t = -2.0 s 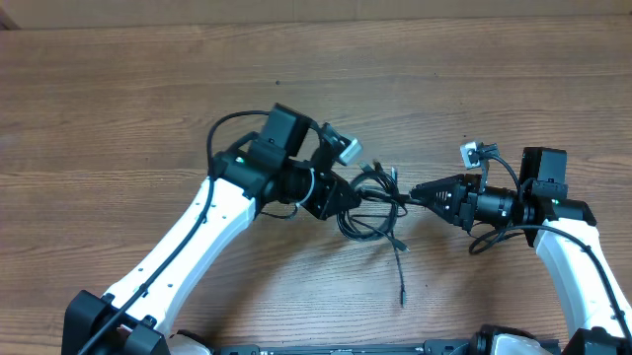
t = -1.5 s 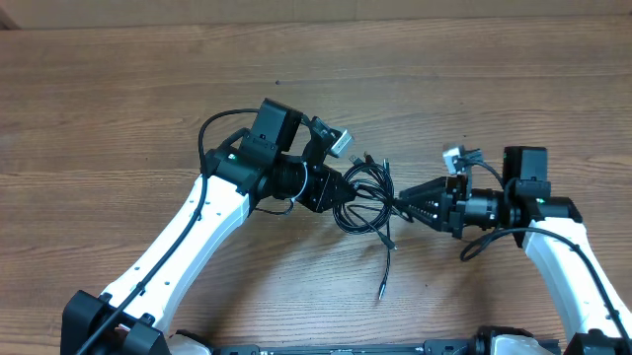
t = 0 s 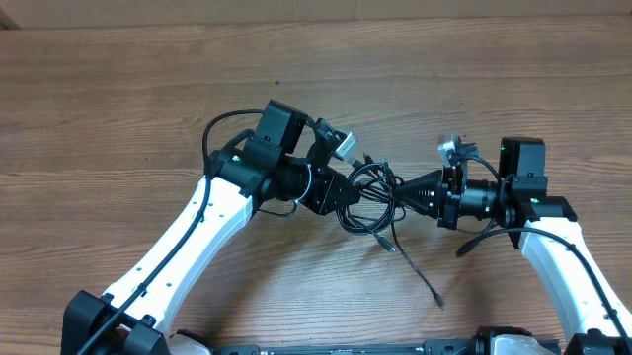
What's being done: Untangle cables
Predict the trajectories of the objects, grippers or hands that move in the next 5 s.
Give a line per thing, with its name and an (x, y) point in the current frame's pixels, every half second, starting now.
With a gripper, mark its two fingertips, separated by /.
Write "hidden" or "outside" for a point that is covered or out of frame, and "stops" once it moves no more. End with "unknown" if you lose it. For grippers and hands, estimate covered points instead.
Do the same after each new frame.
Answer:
black cable bundle: (372, 200) (369, 202) (369, 202) (368, 222) (363, 213) (357, 181) (365, 165) (370, 163) (374, 162) (377, 161) (379, 158)
robot's left gripper: (359, 198)/(359, 199) (352, 203)/(352, 203) (347, 210)/(348, 210) (355, 223)/(356, 223) (344, 211)/(344, 211) (341, 179)/(341, 179) (349, 164)/(349, 164) (355, 162)/(355, 162) (362, 163)/(362, 163) (364, 163)/(365, 163) (367, 160)/(367, 160)
robot's right gripper: (395, 190)/(395, 190) (395, 170)/(395, 170) (399, 147)/(399, 147) (405, 125)/(405, 125) (413, 132)/(413, 132) (406, 153)/(406, 157) (403, 145)/(403, 160) (384, 140)/(384, 154) (388, 130)/(388, 143) (393, 117)/(392, 133) (403, 101)/(399, 120)

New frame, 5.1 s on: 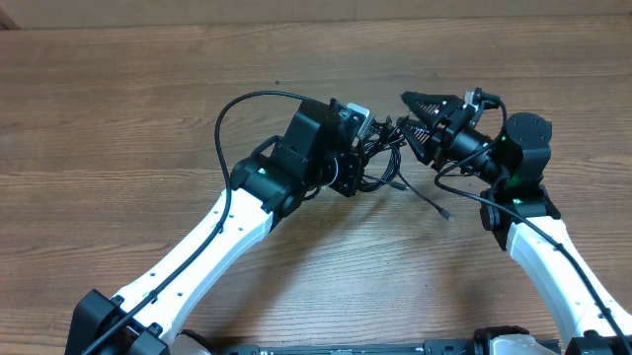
black cable bundle: (379, 157) (383, 158) (384, 170) (385, 179) (389, 188) (398, 195) (395, 201) (377, 207) (390, 202) (381, 188) (371, 175)
robot's left gripper: (367, 160)/(367, 160) (376, 159)/(377, 159) (372, 169)/(373, 170) (368, 186)/(368, 187) (371, 197)/(371, 197) (391, 206)/(391, 206) (368, 209)/(368, 209) (362, 220)/(362, 220) (377, 212)/(377, 213) (379, 206)/(379, 206) (357, 184)/(357, 184)
robot's right gripper: (404, 99)/(400, 119) (395, 99)/(391, 120) (402, 85)/(397, 104) (408, 72)/(403, 86) (423, 58)/(416, 71) (431, 54)/(430, 65) (428, 58)/(429, 69) (422, 61)/(427, 70) (422, 64)/(428, 74) (416, 68)/(426, 85) (395, 87)/(405, 102)

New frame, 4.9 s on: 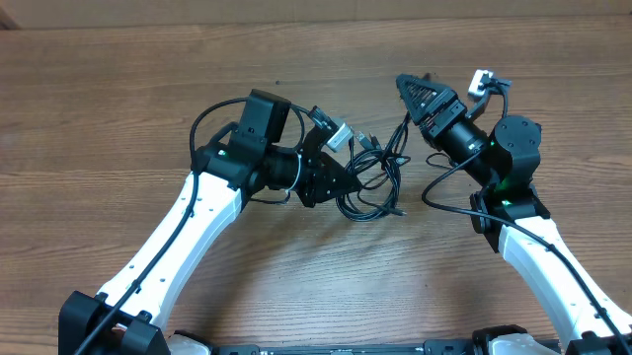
black cable bundle: (374, 177) (357, 165) (340, 152) (344, 153) (346, 150) (346, 146) (347, 143) (348, 141) (350, 144) stops
robot's left gripper: (359, 185)/(359, 186) (342, 172)/(342, 172) (325, 160)/(326, 160) (330, 164)/(330, 164) (330, 164)/(330, 164) (331, 160)/(331, 160) (334, 148)/(334, 148) (334, 150)/(334, 150) (336, 155)/(336, 155) stops
robot's right gripper: (399, 83)/(410, 100) (389, 94)/(397, 111) (387, 100)/(398, 115) (383, 107)/(398, 116) (382, 109)/(398, 118) (378, 121)/(403, 117) (371, 136)/(399, 112) (368, 141)/(391, 106) (367, 143)/(384, 108) (371, 132)/(379, 113) (372, 137)/(372, 137)

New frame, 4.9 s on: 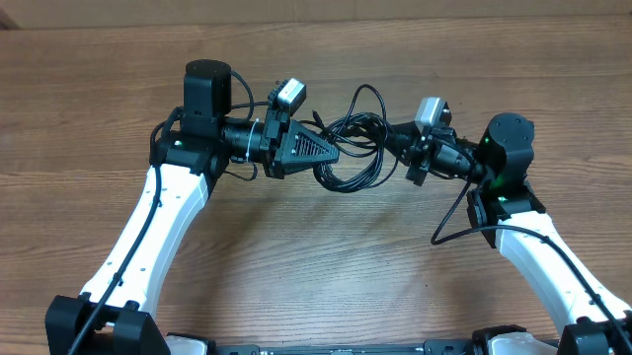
black cable bundle: (353, 148) (353, 142) (339, 146) (305, 165) (272, 183) (303, 172) (335, 177) (337, 177) (342, 177) (339, 174) (333, 158)
robot's left gripper: (336, 156)/(336, 156) (337, 150)/(337, 150) (332, 147)/(332, 147) (248, 197)/(248, 197) (262, 186)/(263, 186) (290, 174)/(290, 174) (319, 179)/(319, 179) (322, 179)/(322, 179) (327, 178)/(327, 178) (329, 174)/(329, 174) (326, 171)/(327, 172)
robot's right gripper: (372, 132)/(372, 132) (380, 143)/(383, 140) (400, 131)/(429, 124) (401, 141)/(416, 135) (375, 160)/(387, 167) (365, 165)/(381, 173) (365, 164)/(381, 173) (366, 162)/(384, 171) (367, 159)/(387, 169) (347, 174)/(368, 180) (358, 166)/(381, 175)

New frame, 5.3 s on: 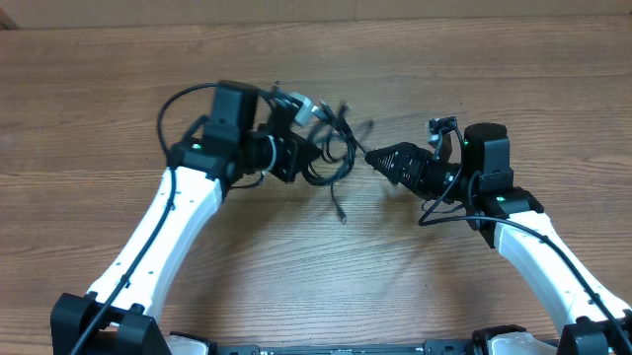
black cable bundle: (329, 149) (331, 133) (332, 117) (336, 104) (343, 103) (344, 103) (344, 104) (344, 105) (356, 112) (360, 117) (337, 108)
robot's left gripper: (316, 149)/(317, 149) (310, 120)/(310, 120) (317, 113)/(317, 113) (321, 113)/(321, 113) (326, 112)/(326, 112) (338, 116)/(338, 116) (345, 114)/(345, 114) (335, 116)/(335, 116) (355, 128)/(355, 128) (356, 131)/(356, 131) (320, 115)/(321, 115)
robot's right gripper: (369, 158)/(392, 171) (369, 137)/(383, 147) (370, 126)/(379, 136) (365, 123)/(372, 131) (363, 120)/(370, 128) (365, 114)/(370, 122) (365, 116)/(369, 124) stops

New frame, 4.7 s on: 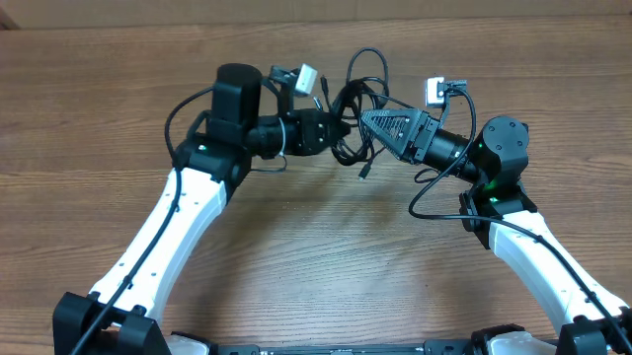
black cable bundle: (357, 117) (324, 103) (328, 106) (346, 113) (337, 107) (347, 116) (352, 123) (354, 124) stops
robot's left gripper: (348, 129)/(348, 129) (310, 112)/(310, 112) (316, 118)/(317, 117) (333, 123)/(333, 123) (329, 119)/(329, 119) (345, 132)/(346, 132) (343, 137)/(343, 137) (347, 140)/(347, 140) stops
robot's right gripper: (364, 118)/(368, 124) (363, 121)/(370, 131) (365, 119)/(376, 132) (353, 124)/(364, 133) (353, 123)/(362, 129) (354, 119)/(364, 125) (357, 115)/(365, 120) stops

